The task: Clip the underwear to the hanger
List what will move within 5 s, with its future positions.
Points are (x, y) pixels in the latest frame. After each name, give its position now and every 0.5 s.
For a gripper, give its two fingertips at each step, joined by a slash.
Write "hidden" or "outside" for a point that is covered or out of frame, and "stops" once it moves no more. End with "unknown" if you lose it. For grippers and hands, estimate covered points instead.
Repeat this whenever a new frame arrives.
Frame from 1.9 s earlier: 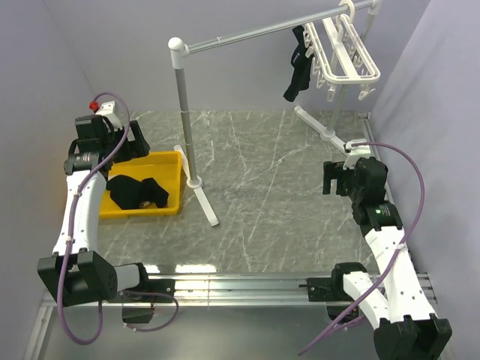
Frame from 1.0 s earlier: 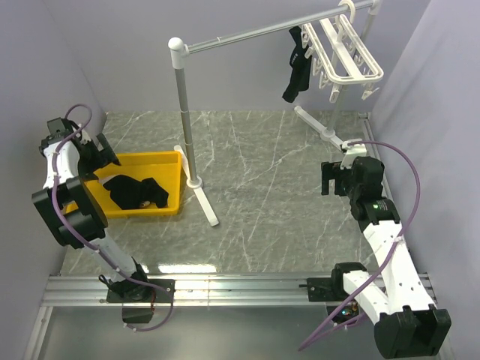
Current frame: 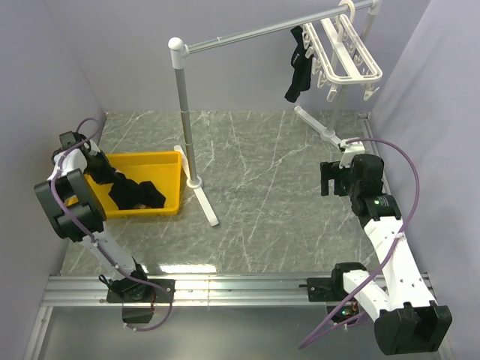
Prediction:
black underwear with beige waistband: (134, 193) (116, 191) (130, 215) (188, 208) (248, 204) (251, 194) (238, 195) (235, 196) (235, 196) (261, 196) (282, 198)
robot's left gripper: (121, 180)/(121, 180) (117, 166)/(117, 166) (141, 201)/(141, 201) (201, 193)/(201, 193) (269, 185)/(269, 185) (254, 179)/(254, 180) (233, 173)/(243, 192) (231, 159)/(244, 180) (227, 157)/(241, 177) (224, 158)/(241, 175) (232, 175)/(245, 186)
robot's right gripper: (323, 181)/(348, 177) (323, 183)/(347, 177) (322, 185)/(345, 178) (325, 184)/(350, 178) (329, 184)/(355, 177) (327, 186)/(352, 180) (298, 183)/(312, 179) (253, 181)/(262, 178) (247, 194)/(251, 193) (269, 176)/(269, 176) (301, 200)/(301, 200)

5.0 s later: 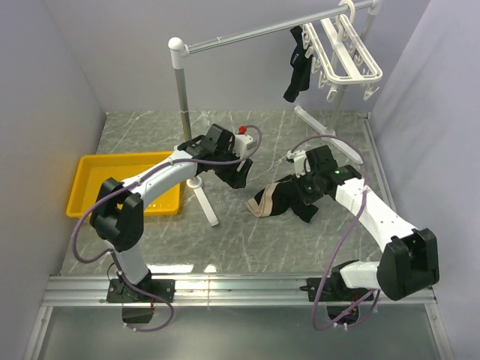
black underwear with beige waistband: (283, 199) (289, 205) (290, 205) (291, 205) (292, 208) (292, 209) (292, 210) (292, 211) (292, 211) (294, 213) (296, 213)
robot's left gripper: (232, 175)/(245, 186) (241, 196)/(248, 202) (234, 196)/(244, 203) (235, 194)/(244, 200) (237, 191)/(246, 197) (239, 189)/(243, 203) (240, 190)/(243, 206) (241, 188)/(243, 205) (240, 191)/(242, 207) (243, 194)/(242, 208) (256, 209)/(252, 215)
robot's right gripper: (301, 200)/(301, 200) (299, 197)/(308, 188) (277, 192)/(286, 188) (286, 184)/(286, 184) (299, 228)/(302, 216) (309, 216)/(311, 202) (302, 207)/(303, 195) (301, 215)/(302, 206) (300, 216)/(302, 208) (305, 218)/(305, 218) (308, 210)/(308, 210)

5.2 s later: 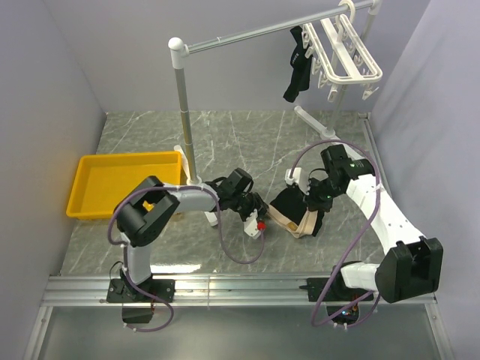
black underwear with beige waistband: (296, 212) (303, 200) (309, 188) (300, 177) (303, 159) (292, 177) (287, 202) (291, 210) (293, 209) (290, 206) (274, 198)
robot's left gripper: (268, 207)/(262, 214) (269, 213)/(269, 213) (251, 168)/(251, 168) (247, 158)/(247, 158) (251, 140)/(251, 140) (252, 165)/(252, 165) (240, 182)/(242, 190) (250, 191)/(252, 206) (285, 234)/(284, 248) (278, 232)/(277, 239) (241, 193)/(240, 208)
robot's right gripper: (309, 209)/(309, 209) (314, 201)/(314, 201) (337, 171)/(337, 171) (344, 153)/(344, 153) (346, 138)/(346, 138) (315, 191)/(315, 191) (293, 228)/(294, 216) (288, 188)/(292, 182) (270, 181)/(273, 177) (302, 190)/(304, 188) (316, 202)/(318, 200)

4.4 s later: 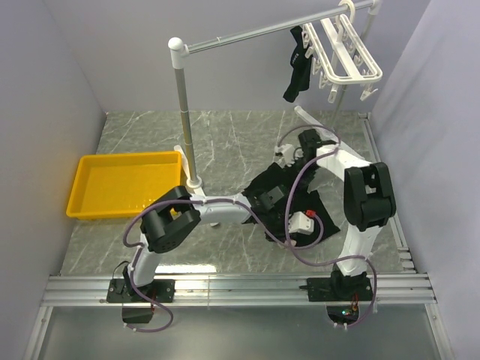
black underwear with beige waistband: (292, 207) (276, 199) (261, 191) (265, 194) (286, 210) (293, 212) (295, 205) stops
robot's left gripper: (283, 234)/(282, 242) (241, 197)/(240, 211) (243, 202)/(240, 221) (238, 203)/(237, 222) (238, 204)/(239, 221) (248, 213)/(251, 223) (255, 193)/(259, 201) (259, 175)/(262, 193) (290, 111)/(299, 133) (326, 109)/(338, 124) (327, 97)/(338, 107)
robot's right gripper: (295, 190)/(297, 188) (317, 206)/(319, 204) (279, 159)/(282, 157) (275, 171)/(276, 170) (315, 216)/(315, 216) (312, 193)/(312, 193) (323, 182)/(332, 177) (327, 131)/(345, 123) (339, 91)/(365, 83) (337, 89)/(359, 85) (338, 89)/(358, 86)

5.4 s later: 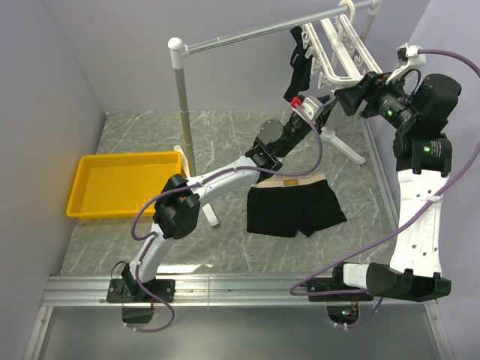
robot's left gripper: (333, 96)/(337, 100) (334, 98)/(338, 101) (336, 99)/(340, 103) (331, 104)/(342, 116) (271, 129)/(289, 144) (239, 191)/(261, 194) (246, 198)/(269, 197) (258, 193)/(280, 191) (254, 188)/(277, 188) (260, 183)/(283, 184) (263, 177)/(286, 180)
robot's right gripper: (336, 90)/(355, 87) (333, 96)/(347, 94) (329, 94)/(340, 91) stops

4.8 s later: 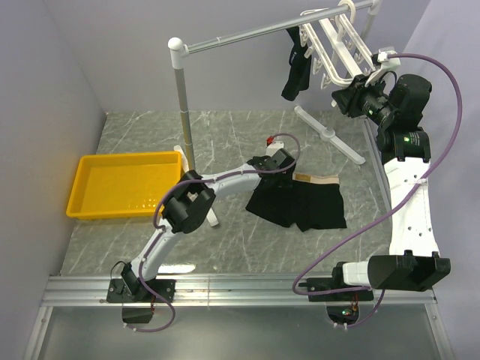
black underwear with beige waistband: (299, 200) (299, 198) (299, 197) (301, 186) (306, 172) (306, 152) (309, 144) (312, 144) (317, 146) (322, 150) (322, 148)
black sock: (298, 65) (298, 64) (298, 64) (298, 63) (296, 63) (294, 63) (293, 63) (293, 63) (294, 63) (293, 61) (287, 58)
robot's left gripper: (262, 180)/(285, 182) (265, 176)/(281, 180) (277, 178)/(277, 178) (295, 157)/(295, 157) (309, 147)/(309, 147) (316, 120)/(316, 120) (317, 131)/(317, 131) (317, 116)/(317, 116) (324, 119)/(324, 119) (329, 121)/(329, 121) (328, 118)/(328, 118)
robot's right gripper: (334, 93)/(338, 91) (334, 93)/(338, 91) (333, 94)/(338, 93) (332, 96)/(336, 95) (330, 98)/(334, 97) (328, 98)/(332, 97) (325, 98)/(329, 97) stops

